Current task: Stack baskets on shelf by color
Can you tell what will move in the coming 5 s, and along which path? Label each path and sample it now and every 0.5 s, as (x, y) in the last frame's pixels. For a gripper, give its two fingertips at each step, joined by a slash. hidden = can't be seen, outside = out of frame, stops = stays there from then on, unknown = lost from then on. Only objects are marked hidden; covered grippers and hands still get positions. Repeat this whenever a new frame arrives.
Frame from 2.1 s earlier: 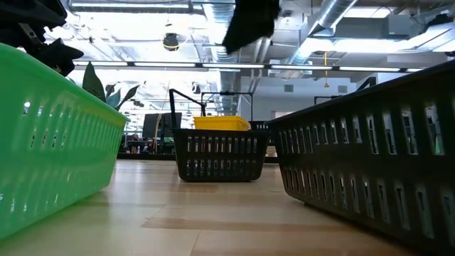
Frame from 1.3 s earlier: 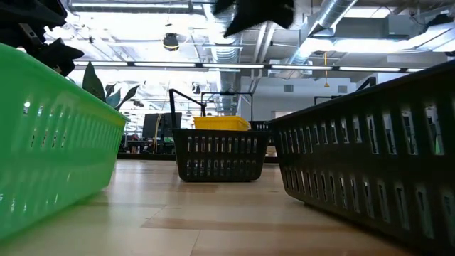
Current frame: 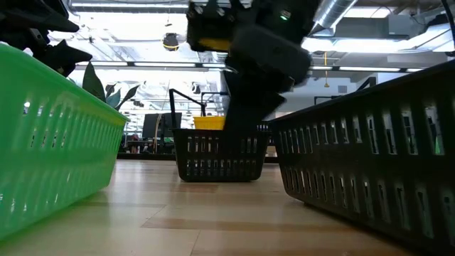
black slotted plastic basket: (221, 155) (215, 105) (251, 51) (274, 70) (274, 88) (274, 106) (277, 110) (275, 121) (274, 132) stops
robot's right gripper: (220, 150)/(221, 146) (202, 98)/(202, 98) (255, 36)/(255, 36) (270, 87)/(270, 87) (266, 104)/(267, 103) (265, 104)/(266, 104) (266, 105)/(267, 105) (265, 106)/(268, 105) (263, 77)/(267, 81) outside outside/(370, 5)

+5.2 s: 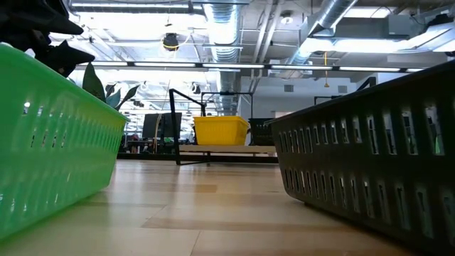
black slotted plastic basket: (373, 158) (373, 159) (373, 160) (373, 160) (354, 136) (306, 75) (276, 55) (275, 94) (275, 99) (274, 102) (274, 105)
robot's right gripper: outside outside outside outside (328, 40)/(327, 41) outside (275, 54)/(275, 54) (271, 85)/(271, 85) (270, 92)/(270, 91) (270, 93)/(270, 92) (274, 95)/(274, 94)

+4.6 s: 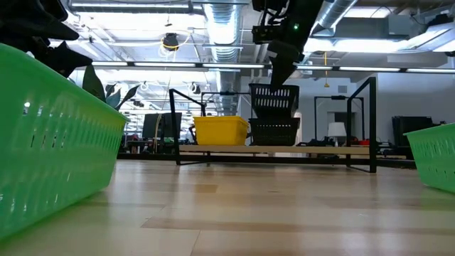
black slotted plastic basket: (274, 103) (275, 106) (275, 109) (275, 115) (274, 128) stops
robot's right gripper: (270, 93)/(270, 92) (274, 94)/(274, 94) (272, 95)/(273, 95) (272, 96)/(274, 96) (266, 89)/(269, 89) (259, 55)/(262, 61) outside (425, 4)/(419, 27) outside outside outside

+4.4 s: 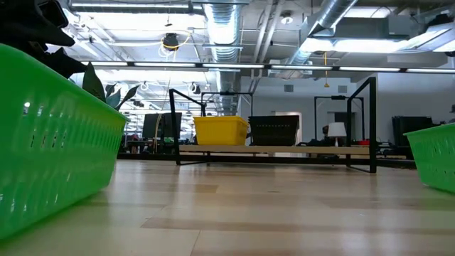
green slotted plastic basket: (435, 156) (436, 149) (437, 142) (438, 135) (347, 79) (284, 50) (313, 53) (323, 77) (334, 99) (335, 110) (333, 118)
robot's left gripper: (87, 68)/(75, 46) (88, 68)/(76, 46) (87, 68)/(76, 46) (87, 69)/(76, 46) (87, 71)/(75, 50) (86, 72)/(75, 50) (86, 75)/(75, 55) (87, 75)/(76, 55) stops
robot's right gripper: outside outside outside outside outside (281, 35)/(281, 35) (308, 40)/(308, 40) (328, 67)/(328, 67) (329, 87)/(329, 87) (333, 103)/(333, 102) (327, 109)/(327, 108)

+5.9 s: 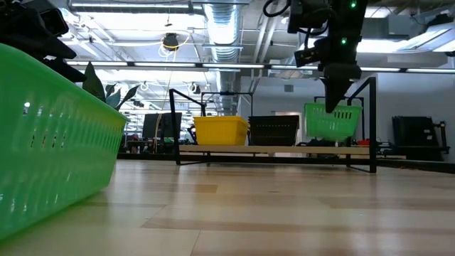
green slotted plastic basket: (332, 122) (333, 129) (333, 133) stops
green slotted plastic basket: hidden hidden hidden hidden hidden hidden hidden (439, 153) (398, 156) (370, 156) (372, 152)
robot's right gripper: (330, 113)/(330, 112) (333, 114)/(332, 113) (318, 104)/(319, 102) (342, 30)/(346, 41) outside outside outside outside (361, 93)/(371, 108) (377, 31)/(371, 52) outside

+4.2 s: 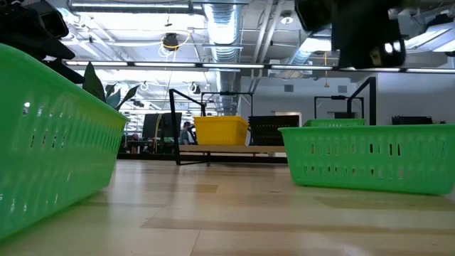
green slotted plastic basket: (370, 159) (371, 155) (372, 151) (373, 149) (375, 152) (376, 156) (376, 159) (373, 159) (307, 156) (300, 156) (300, 156)
robot's right gripper: (339, 47)/(346, 67) (434, 70)/(420, 83) outside/(453, 114) outside/(415, 132) (368, 61)/(343, 73) outside/(413, 78) outside/(433, 102) outside/(434, 125) (364, 130)/(345, 127) (324, 118)/(312, 117) (370, 118)/(332, 120)

